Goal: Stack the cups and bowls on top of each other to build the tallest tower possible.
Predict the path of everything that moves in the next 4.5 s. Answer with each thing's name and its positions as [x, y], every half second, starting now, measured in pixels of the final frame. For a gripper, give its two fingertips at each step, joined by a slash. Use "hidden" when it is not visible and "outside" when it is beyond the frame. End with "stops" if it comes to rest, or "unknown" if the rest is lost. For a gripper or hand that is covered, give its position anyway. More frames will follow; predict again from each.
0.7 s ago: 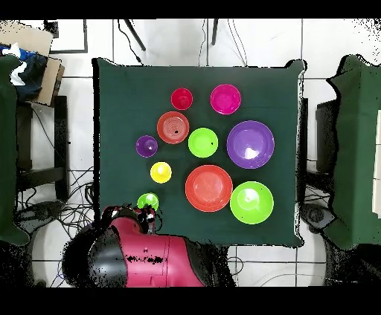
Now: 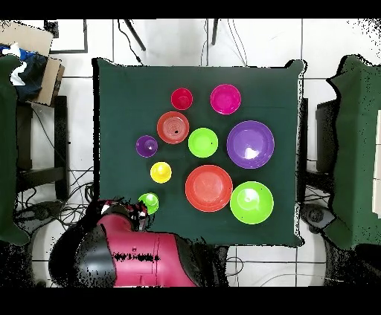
gripper: [133, 203]/[148, 204] [125, 199]/[140, 202] [125, 194]/[140, 197] [125, 189]/[141, 192] [134, 186]/[149, 190] [153, 181]/[168, 186] [176, 180]/[190, 186] [191, 176]/[205, 182] [195, 170]/[209, 175] [195, 171]/[208, 175]

